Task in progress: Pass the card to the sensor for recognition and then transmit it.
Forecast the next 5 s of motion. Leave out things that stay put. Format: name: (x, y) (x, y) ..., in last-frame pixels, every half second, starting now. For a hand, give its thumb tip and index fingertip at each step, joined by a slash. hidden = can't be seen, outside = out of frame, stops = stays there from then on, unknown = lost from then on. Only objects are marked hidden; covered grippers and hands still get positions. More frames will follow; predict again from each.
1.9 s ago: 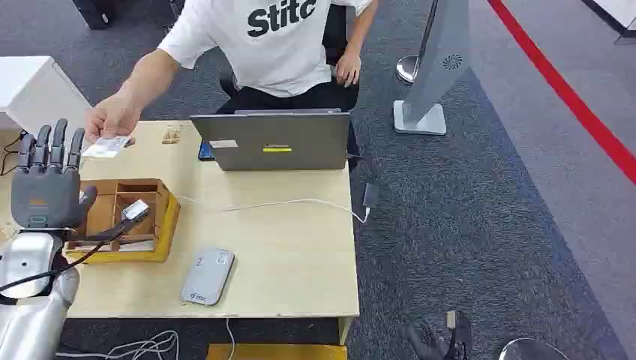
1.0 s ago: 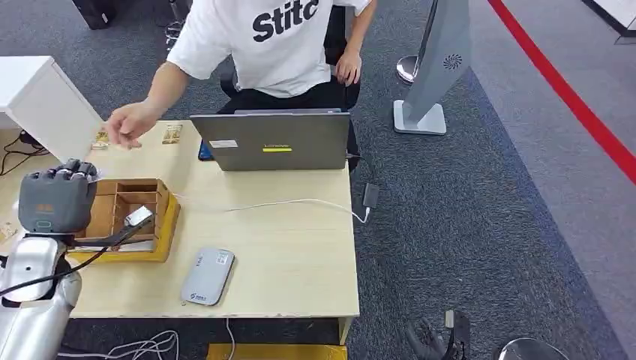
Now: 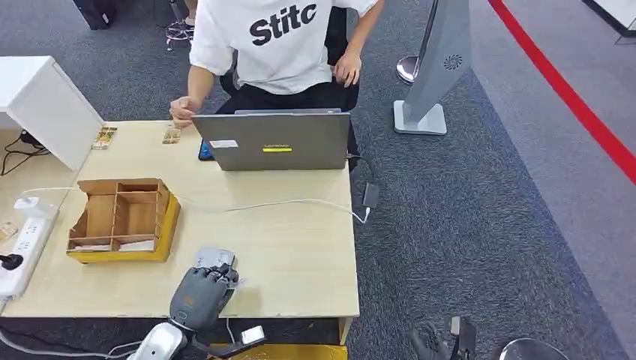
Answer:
white ID card: (221, 279) (226, 287) (178, 260) (130, 232) (82, 205) (75, 206) (62, 184) (128, 129) (174, 139) (182, 144) (182, 144)
left robot hand: (230, 287)/(234, 274) (230, 293)/(233, 281) (181, 266)/(183, 254) (132, 238)/(132, 227) (82, 211)/(82, 200) (77, 213)/(75, 201) (60, 190)/(56, 178) (65, 193)/(55, 150) (86, 207)/(77, 155) (137, 250)/(117, 196) (127, 269)/(107, 216)
right robot hand: (414, 330)/(428, 324) (415, 333)/(429, 327) (412, 332)/(426, 326) (409, 331)/(423, 324) (405, 329)/(419, 322) (403, 327)/(417, 322) (402, 328)/(416, 321) (402, 327)/(416, 320) (401, 327)/(415, 319) (405, 331)/(419, 324) (406, 333)/(420, 326)
human hand on the left: (190, 113)/(181, 117) (199, 111)/(190, 117) (173, 124)/(163, 127) (148, 137)/(136, 137) (122, 150)/(109, 147) (102, 187)/(82, 198) (66, 177)/(73, 184) (125, 123)/(119, 123) (197, 111)/(188, 115) stops

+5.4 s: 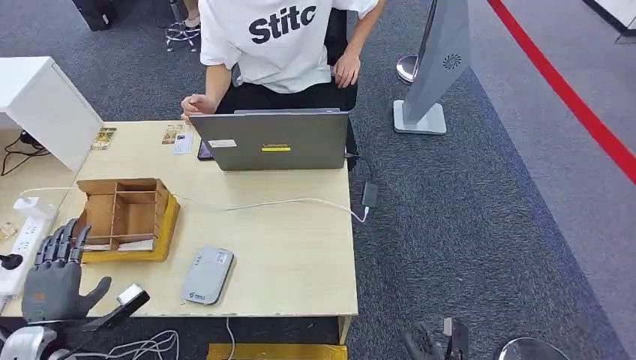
thin white card: (92, 247) (92, 247) (92, 247) (92, 247) (92, 247) (92, 245) (90, 241) (75, 207) (63, 166) (88, 143) (111, 131)
left robot hand: (106, 279)/(88, 227) (81, 284)/(74, 229) (77, 278)/(68, 224) (83, 272)/(74, 218) (90, 266)/(80, 211) (90, 258)/(83, 215) (82, 248)/(82, 233) (75, 209)/(77, 200) (71, 165)/(73, 155) (85, 146)/(85, 137) (103, 147)/(101, 128)
human hand on the left: (197, 109)/(189, 114) (197, 109)/(189, 114) (197, 109)/(189, 114) (201, 109)/(192, 114) (205, 109)/(196, 114) (206, 110)/(196, 114) (201, 110)/(192, 114) (189, 106)/(186, 113) (153, 107)/(148, 121) (105, 127)/(89, 138) (115, 128)/(102, 131)

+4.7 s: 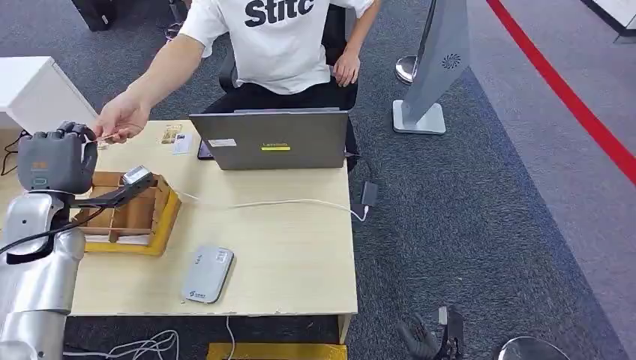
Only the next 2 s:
thin white card: (100, 139) (118, 126) hidden hidden hidden
left robot hand: (91, 143)/(91, 134) (111, 150)/(107, 124) outside outside outside
right robot hand: (401, 324)/(416, 317) (405, 324)/(419, 316) outside outside (415, 348)/(420, 335)
human hand on the left: (106, 134)/(95, 136) (120, 123)/(106, 127) (119, 128)/(103, 131) (115, 135)/(99, 140) (109, 142)/(96, 150)

